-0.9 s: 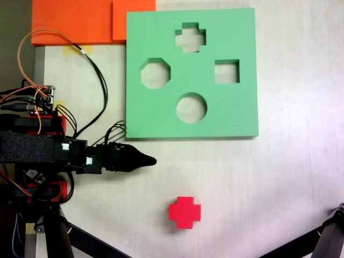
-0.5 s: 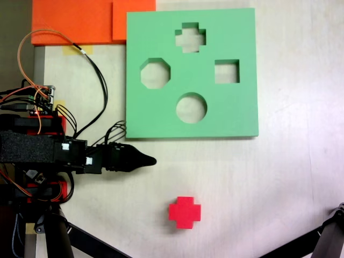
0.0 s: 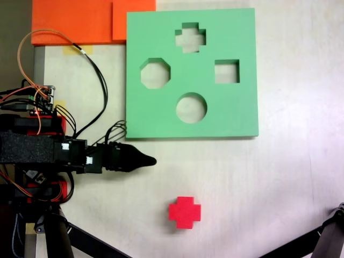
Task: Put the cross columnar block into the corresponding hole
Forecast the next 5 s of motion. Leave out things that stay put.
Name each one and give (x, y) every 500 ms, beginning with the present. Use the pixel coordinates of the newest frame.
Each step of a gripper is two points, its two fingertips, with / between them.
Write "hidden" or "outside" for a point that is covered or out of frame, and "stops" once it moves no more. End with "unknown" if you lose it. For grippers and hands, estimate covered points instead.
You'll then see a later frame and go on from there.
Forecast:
red cross-shaped block: (185, 212) (185, 212) (185, 212) (185, 212) (185, 212) (185, 211) (184, 208) (185, 196) (190, 132) (191, 81) (189, 59)
black robot gripper: (156, 161)/(154, 162) (131, 198)/(132, 171) (149, 225)/(153, 188) (170, 243)/(174, 198) (186, 241)/(186, 198) (185, 229)/(186, 197) (183, 221)/(184, 195) (180, 209)/(182, 182) (181, 146)/(183, 117) (181, 96)/(183, 66) (179, 75)/(181, 46)

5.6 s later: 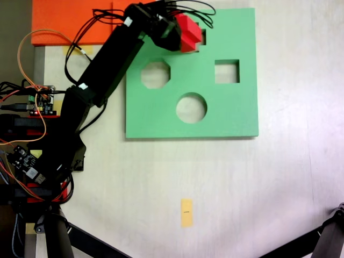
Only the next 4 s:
black robot gripper: (176, 49)/(178, 20) (180, 51)/(182, 20) (184, 52)/(186, 20) (184, 66)/(188, 20) (188, 69)/(179, 23) (211, 180)/(199, 140) (194, 193)/(182, 159) (156, 168)/(154, 167) (156, 161)/(154, 162)

